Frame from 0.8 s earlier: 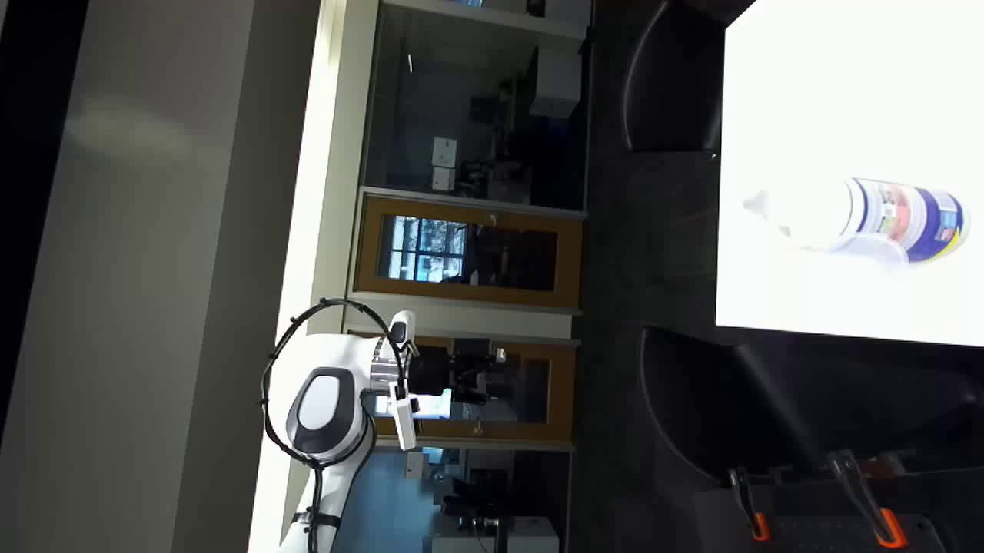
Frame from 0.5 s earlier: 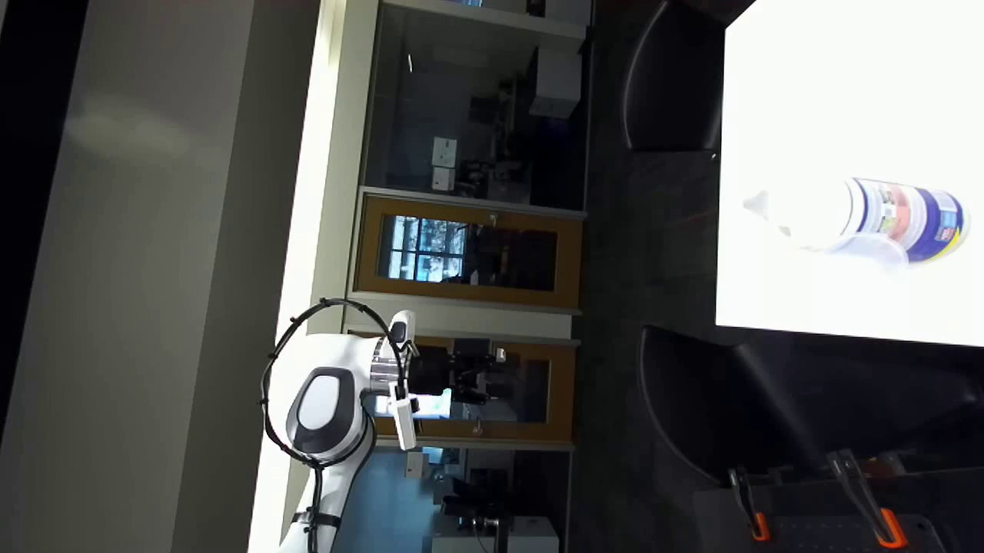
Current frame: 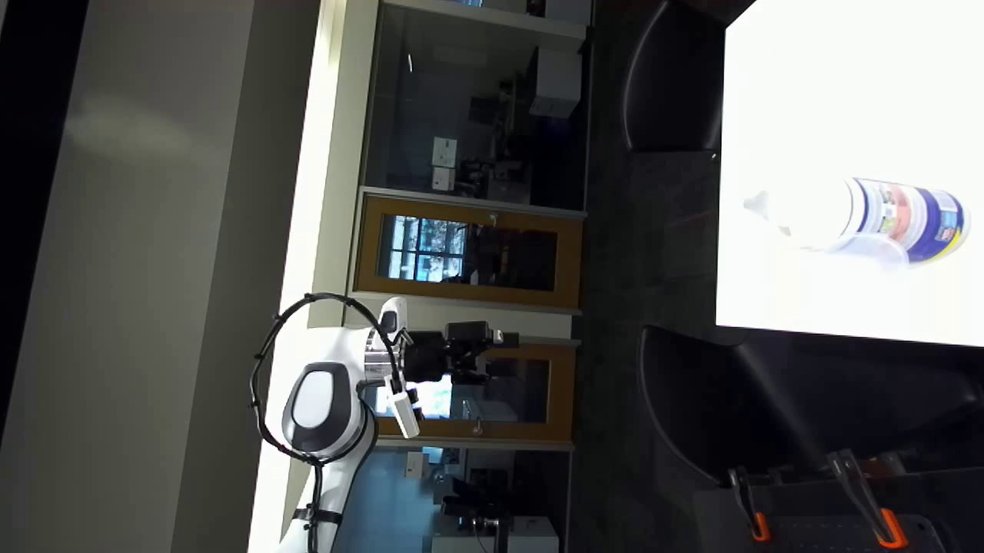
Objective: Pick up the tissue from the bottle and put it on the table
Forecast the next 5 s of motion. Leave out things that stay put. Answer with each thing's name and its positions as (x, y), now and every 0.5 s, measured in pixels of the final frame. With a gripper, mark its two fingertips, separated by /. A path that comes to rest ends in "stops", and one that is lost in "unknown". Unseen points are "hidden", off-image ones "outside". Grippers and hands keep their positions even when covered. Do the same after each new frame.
gripper: (517, 337)/(513, 366) (544, 294)/(533, 319) (611, 254)/(583, 283) (653, 243)/(620, 272) (664, 230)/(630, 261) (727, 195)/(685, 231) (771, 184)/(722, 221) (796, 180)/(743, 217) (793, 179)/(760, 203) (782, 190)/(780, 192) (759, 186)/(758, 186)

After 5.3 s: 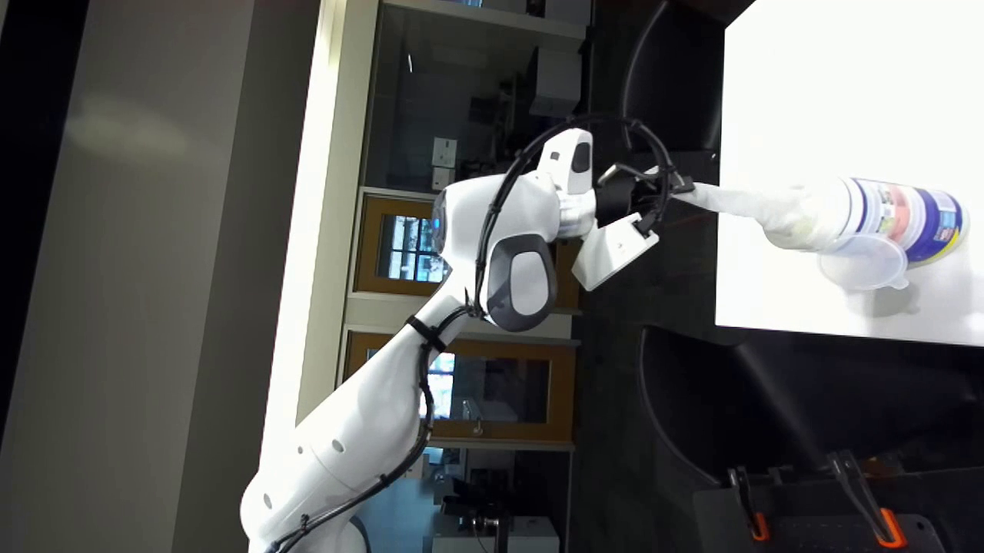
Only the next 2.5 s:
white tissue: (743, 204) (674, 183) (715, 153) (837, 128) (909, 114) (942, 123)
gripper: (690, 183)/(690, 183) (602, 176)/(602, 176) (626, 137)/(626, 137) (763, 103)/(762, 103) (833, 75)/(807, 81) (877, 53)/(789, 74)

